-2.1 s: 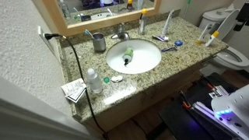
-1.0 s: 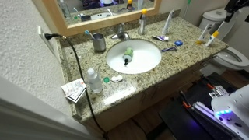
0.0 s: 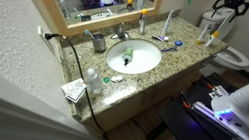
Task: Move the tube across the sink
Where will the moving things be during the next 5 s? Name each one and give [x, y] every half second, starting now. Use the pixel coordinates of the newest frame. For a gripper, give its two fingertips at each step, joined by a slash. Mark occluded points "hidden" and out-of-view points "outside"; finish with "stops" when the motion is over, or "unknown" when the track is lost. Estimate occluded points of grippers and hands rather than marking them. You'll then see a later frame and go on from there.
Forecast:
white tube with yellow cap: [204, 33] [204, 33] [204, 33] [204, 33] [204, 30] [205, 20] [210, 9] [202, 10] [190, 14] [180, 20] [163, 27]
gripper: [229, 21]/[213, 17] [221, 24]/[209, 18] [216, 27]/[205, 21] [211, 31]/[203, 26] [209, 30]/[206, 28] [210, 16]/[210, 16] outside outside [205, 1]/[204, 0] [180, 16]/[179, 16] [175, 21]/[174, 21]

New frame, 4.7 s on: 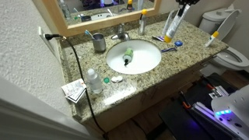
white tube with yellow cap: [177, 22] [157, 29] [136, 36] [117, 43] [104, 50] [93, 58] [93, 61] [94, 60] [92, 59] [90, 61] [88, 59]
gripper: [181, 15]/[180, 15] [161, 26]/[160, 26] [131, 25]/[131, 25] [114, 38]/[113, 38] [101, 42]/[100, 42] [94, 53]/[93, 53] [90, 55]/[90, 55] [93, 54]/[92, 54] [91, 54]/[91, 54] [91, 54]/[90, 54] [82, 52]/[82, 52]

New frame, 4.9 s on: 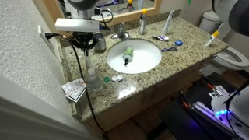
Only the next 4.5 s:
white tube with yellow cap: [88, 61] [86, 54] [86, 49] [91, 56] [93, 57] [94, 59] stops
gripper: [88, 55]/[87, 55] [78, 35]/[77, 35] [87, 45]/[87, 45] [91, 50]/[91, 50] [93, 51]/[92, 51] [94, 52]/[93, 52] [93, 53]/[92, 53] [92, 53]/[92, 53] [92, 55]/[91, 55] [97, 58]/[90, 57]

